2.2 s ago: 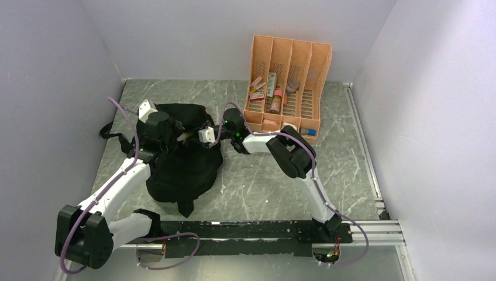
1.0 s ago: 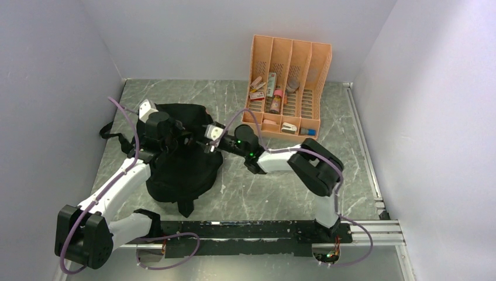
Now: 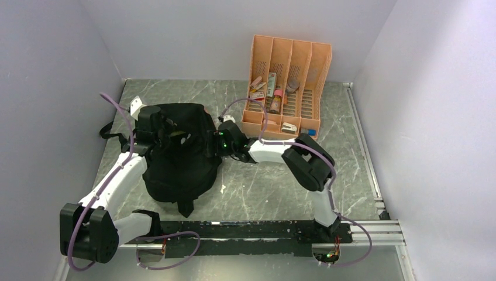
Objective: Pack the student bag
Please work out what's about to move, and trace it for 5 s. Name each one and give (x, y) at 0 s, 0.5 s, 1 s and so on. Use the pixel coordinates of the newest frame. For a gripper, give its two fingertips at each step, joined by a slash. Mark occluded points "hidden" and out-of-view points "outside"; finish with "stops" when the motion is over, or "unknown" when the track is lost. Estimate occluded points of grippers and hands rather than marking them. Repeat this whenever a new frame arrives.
black backpack: (179, 154) (176, 151) (161, 145) (159, 148) (164, 152) (166, 152) (166, 152) (166, 152) (173, 152) (181, 153) (184, 153)
orange pen: (212, 116) (212, 116) hidden hidden (212, 116) hidden hidden (212, 117) (221, 107) (222, 120) (213, 138)
robot's left gripper: (170, 121)/(170, 121) (170, 118)/(170, 118) (152, 103)/(152, 103) (144, 113)/(144, 113) (150, 121)/(150, 121) (155, 120)/(155, 120) (158, 120)/(158, 120) (160, 120)/(160, 120) (181, 120)/(181, 120) (191, 122)/(191, 122) (189, 120)/(189, 120)
robot's right gripper: (204, 151)/(219, 149) (203, 148)/(204, 148) (177, 130)/(177, 130) (173, 138)/(174, 138) (201, 131)/(209, 127) (206, 116)/(216, 110) (207, 118)/(215, 113) (212, 116)/(212, 116) (224, 114)/(225, 114) (235, 122)/(236, 122) (211, 149)/(211, 149)

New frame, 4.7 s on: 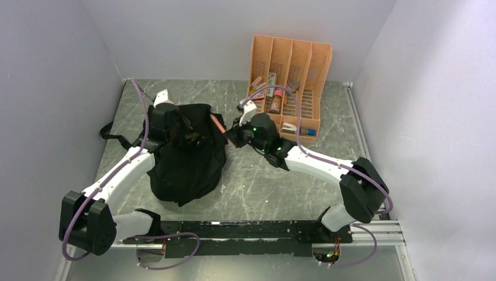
orange pen: (222, 129) (206, 143) hidden hidden hidden (188, 137) (186, 135) (185, 134) hidden hidden hidden
robot's left gripper: (189, 121)/(189, 121) (188, 121)/(188, 121) (189, 121)/(189, 121) (188, 120)/(188, 120) (187, 119)/(187, 119) (182, 120)/(189, 117) (157, 130)/(169, 122) (142, 147)/(151, 138) (148, 162)/(153, 154) stops
robot's right gripper: (226, 133)/(226, 133) (206, 148)/(206, 148) (194, 139)/(194, 139) (186, 129)/(186, 129) (181, 130)/(186, 126) (195, 131)/(202, 125) (201, 131)/(211, 126) (186, 124)/(195, 119) (160, 122)/(169, 116) (179, 137)/(185, 133) (186, 139)/(195, 133)

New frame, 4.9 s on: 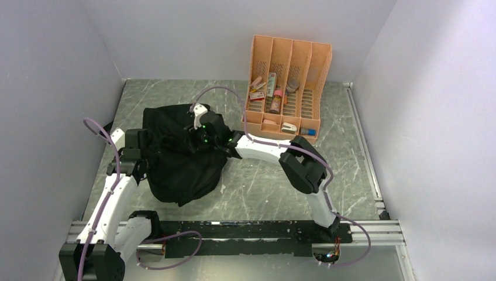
robot's left gripper: (146, 162)/(153, 153) (150, 157)/(157, 149) (150, 157)/(158, 149) (151, 156)/(159, 149) (152, 156)/(159, 149) (152, 156)/(159, 149) (151, 158)/(160, 148) (149, 151)/(159, 141) (156, 145)/(165, 137) (164, 144)/(167, 141) (159, 146)/(159, 146)
robot's right gripper: (186, 144)/(195, 138) (174, 121)/(185, 118) (168, 129)/(177, 124) (168, 138)/(177, 133) (164, 132)/(172, 127) (166, 133)/(170, 131) (169, 130)/(169, 130) (175, 129)/(175, 129) (180, 127)/(180, 127) (181, 126)/(181, 126) (189, 130)/(189, 130)

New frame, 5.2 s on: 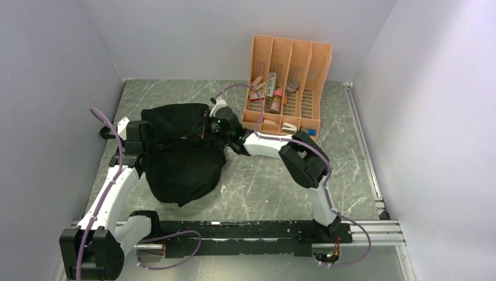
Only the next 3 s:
robot's left gripper: (155, 147)/(155, 147) (151, 149)/(151, 149) (151, 149)/(151, 149) (143, 149)/(146, 146) (137, 121)/(158, 111) (145, 128)/(170, 125) (142, 138)/(166, 134)
robot's right gripper: (193, 128)/(193, 128) (208, 128)/(208, 128) (221, 125)/(221, 125) (230, 117)/(236, 116) (235, 104)/(255, 101) (276, 118)/(300, 119) (291, 124)/(316, 126)

